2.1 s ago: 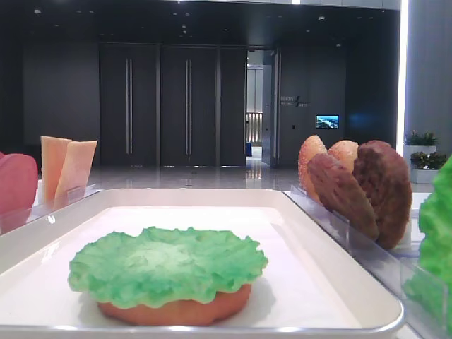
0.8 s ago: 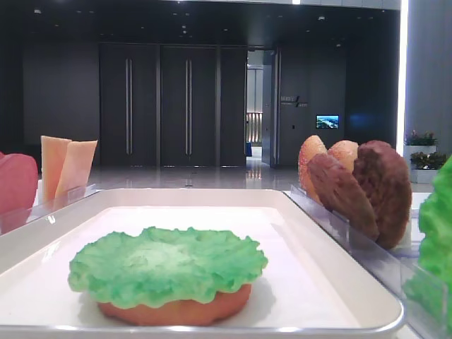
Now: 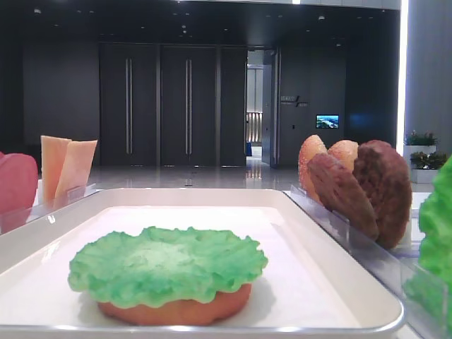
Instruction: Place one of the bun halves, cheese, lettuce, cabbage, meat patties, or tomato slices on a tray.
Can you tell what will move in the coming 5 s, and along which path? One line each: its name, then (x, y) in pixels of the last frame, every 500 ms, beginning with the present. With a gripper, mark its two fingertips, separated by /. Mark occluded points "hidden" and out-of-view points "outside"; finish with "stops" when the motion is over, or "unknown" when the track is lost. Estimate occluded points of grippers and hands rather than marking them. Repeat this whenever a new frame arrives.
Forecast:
robot's left gripper: outside outside outside outside outside outside/(17, 128) (12, 127)/(75, 131) (13, 142)/(75, 147) (13, 145)/(74, 150) (13, 151)/(74, 156) outside/(44, 181)

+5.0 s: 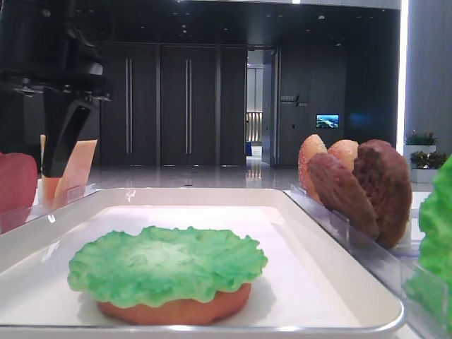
red tomato slice: (13, 193) (13, 193) (13, 193) (15, 193) (20, 187) (36, 158) (53, 130) (71, 100) (93, 65) (116, 31) (138, 74)
robot's left gripper: outside/(44, 181) outside/(41, 180) outside/(35, 185) (6, 187)/(18, 189) (8, 187)/(15, 189) (17, 161)/(25, 162) (29, 117)/(36, 117) (54, 78)/(61, 76) (16, 28)/(24, 24) outside (84, 60)/(91, 51)

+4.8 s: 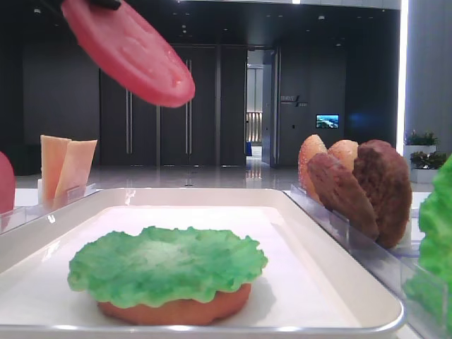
red tomato slice: (128, 49) (154, 112) (184, 165) (191, 191) (194, 211) (196, 212) (190, 224) (181, 239) (178, 246) (177, 251) (176, 254)
robot's left gripper: (86, 19)/(93, 9) (109, 90)/(116, 82) (152, 149)/(158, 140) (161, 178)/(168, 169) (164, 200)/(171, 193) (167, 199)/(173, 191) (163, 212)/(169, 205) (139, 238)/(186, 184) (79, 215)/(145, 152) outside/(1, 65) outside

